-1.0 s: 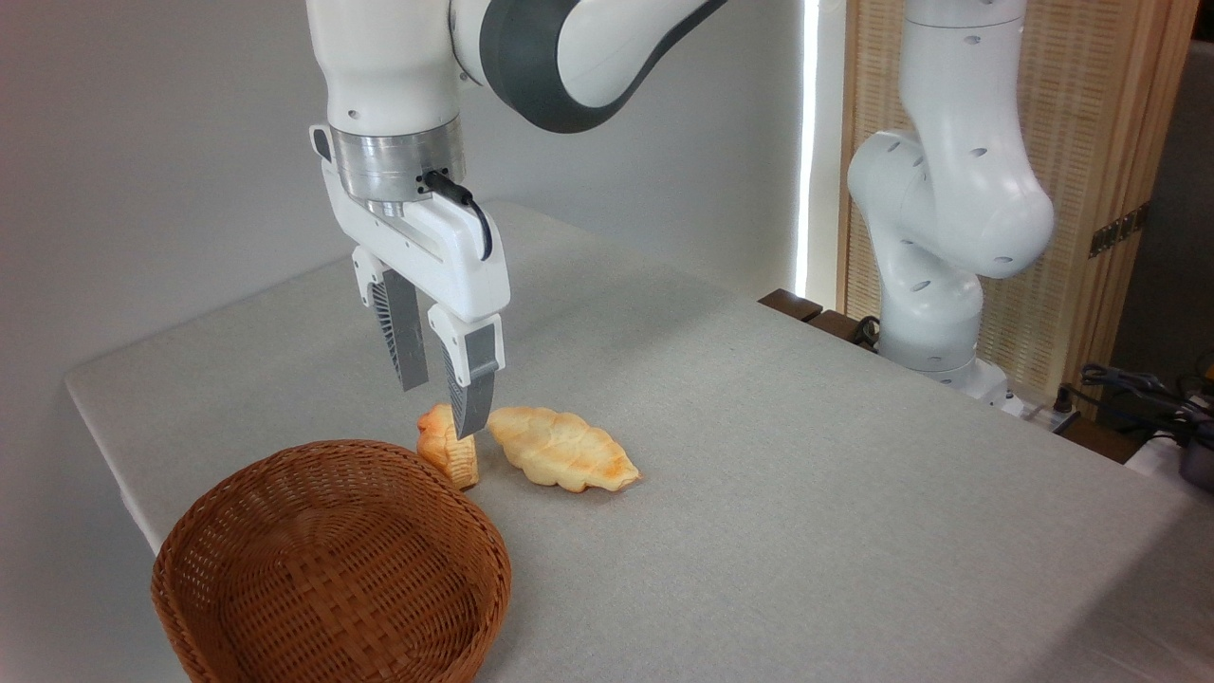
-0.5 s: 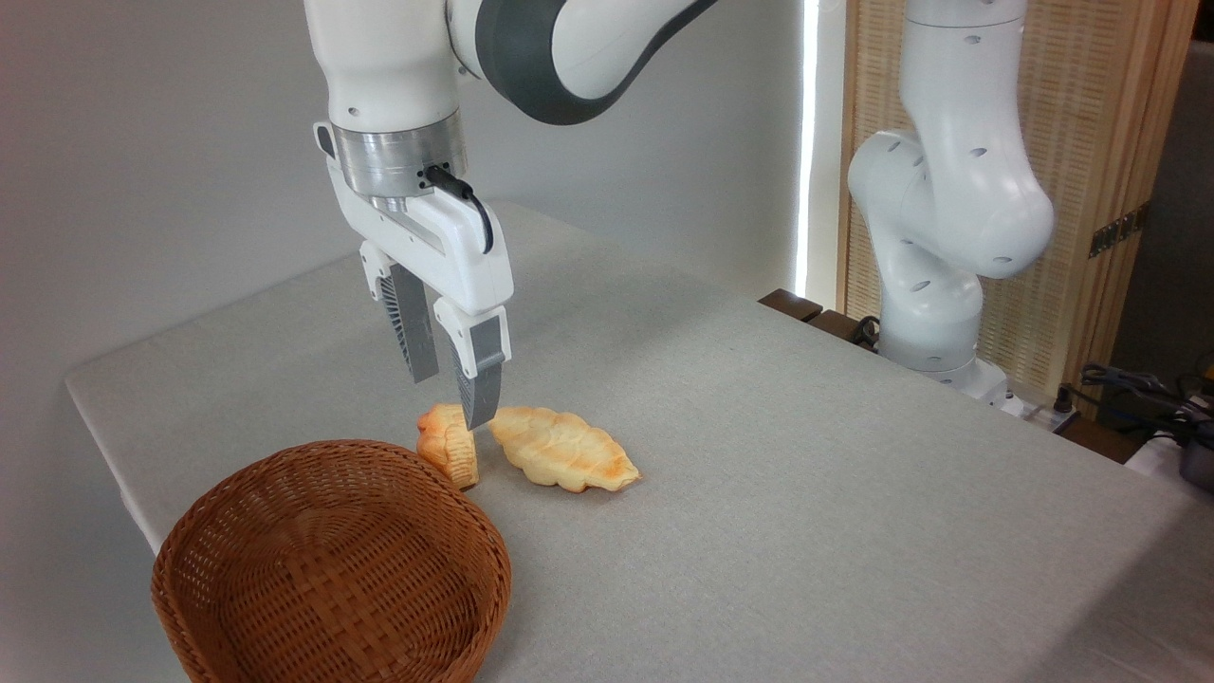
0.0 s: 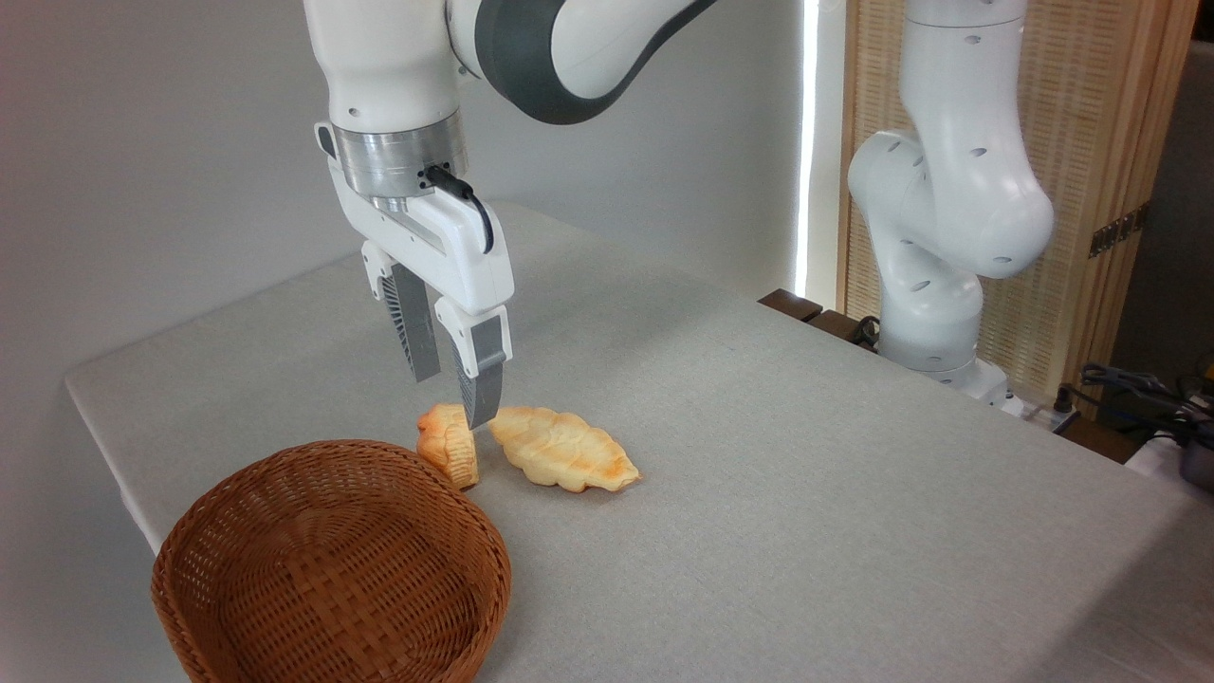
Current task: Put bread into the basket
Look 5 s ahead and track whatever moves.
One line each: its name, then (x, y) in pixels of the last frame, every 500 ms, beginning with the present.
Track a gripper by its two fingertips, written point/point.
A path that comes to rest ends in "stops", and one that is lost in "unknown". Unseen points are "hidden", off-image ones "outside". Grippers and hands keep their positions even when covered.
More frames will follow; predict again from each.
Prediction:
small golden muffin: (448, 446) (448, 446) (448, 446) (448, 446) (448, 446) (448, 446) (448, 446) (447, 446) (446, 447) (453, 433) (406, 428)
robot gripper: (427, 378)/(480, 425) (429, 378)/(484, 423) (429, 378)/(482, 423) (430, 385)/(479, 432) (432, 392)/(476, 441) (436, 398)/(476, 448) (437, 414)/(473, 460) (434, 419)/(467, 462) (434, 422)/(459, 454) (441, 403)/(466, 432) (395, 392)/(422, 426)

